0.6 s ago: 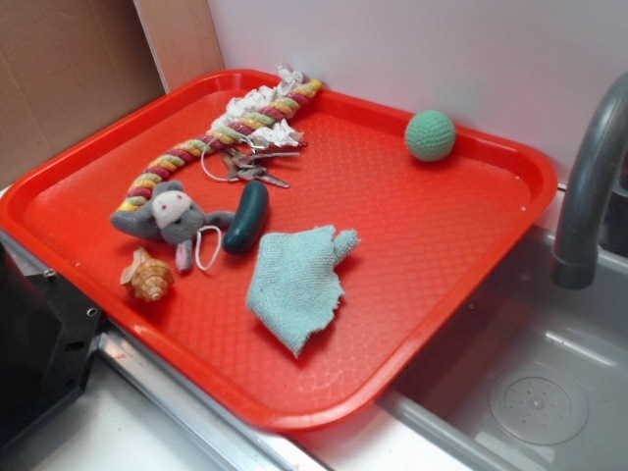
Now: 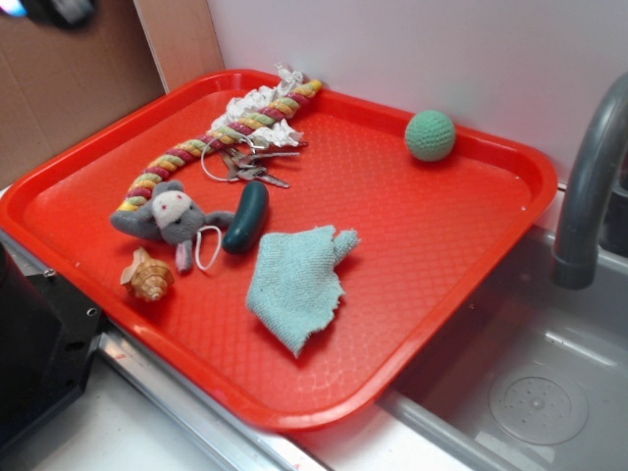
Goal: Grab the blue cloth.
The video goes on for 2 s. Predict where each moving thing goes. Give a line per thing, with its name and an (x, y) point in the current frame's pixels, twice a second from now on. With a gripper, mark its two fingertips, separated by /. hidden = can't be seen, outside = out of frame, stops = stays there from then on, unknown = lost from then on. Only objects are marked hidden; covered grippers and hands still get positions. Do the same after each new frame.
light blue cloth: (298, 285) (298, 285) (298, 285) (252, 248) (206, 211)
dark green toy cucumber: (247, 217) (249, 216) (251, 215) (259, 209) (266, 202)
robot's right gripper: (22, 10)/(73, 21) (193, 188)/(257, 203) (263, 246)/(325, 267) (281, 256)/(314, 269) (202, 169)/(216, 177)

